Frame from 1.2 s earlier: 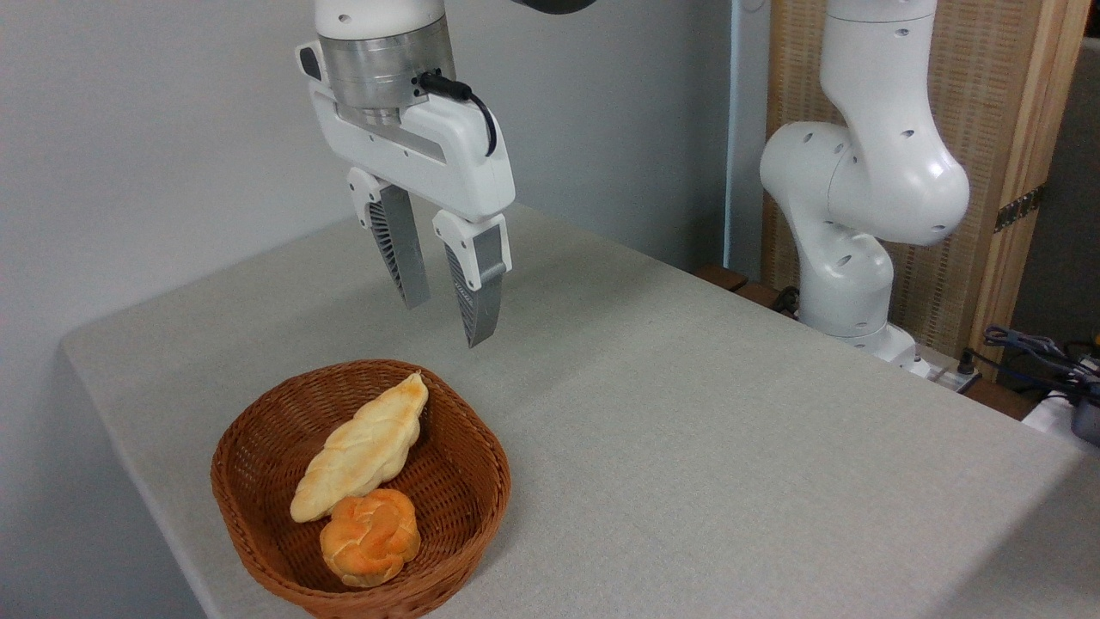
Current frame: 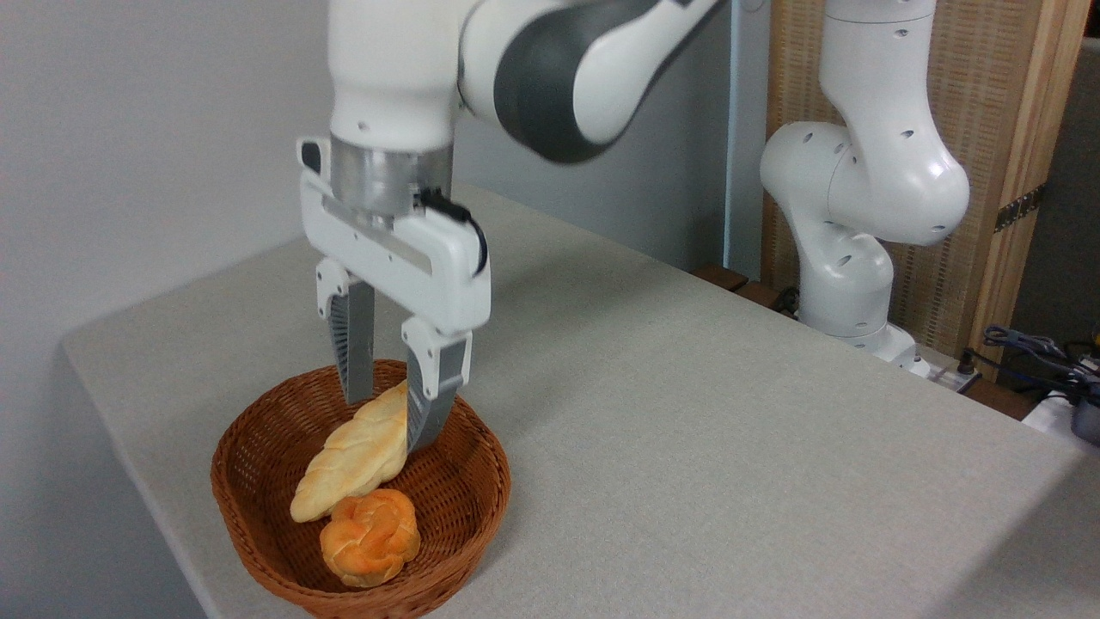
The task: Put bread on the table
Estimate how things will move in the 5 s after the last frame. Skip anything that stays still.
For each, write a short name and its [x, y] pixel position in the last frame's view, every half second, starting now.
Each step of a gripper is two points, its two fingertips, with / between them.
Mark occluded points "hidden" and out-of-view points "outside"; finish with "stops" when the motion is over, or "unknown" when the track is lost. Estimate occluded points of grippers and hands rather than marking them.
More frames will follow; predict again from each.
round orange bread roll: [369, 536] [369, 537] [368, 538] [373, 531] [398, 492] [442, 461] [514, 441] [587, 420] [602, 416] stops
robot gripper: [356, 402]/[416, 451] [355, 439]/[413, 489] [353, 475]/[410, 528] [358, 497]/[410, 548] [386, 463]/[424, 496] [424, 430]/[457, 456] [478, 399]/[515, 436] [532, 369]/[574, 415] [459, 305]/[508, 349] [404, 288]/[458, 328] [398, 283]/[451, 323]

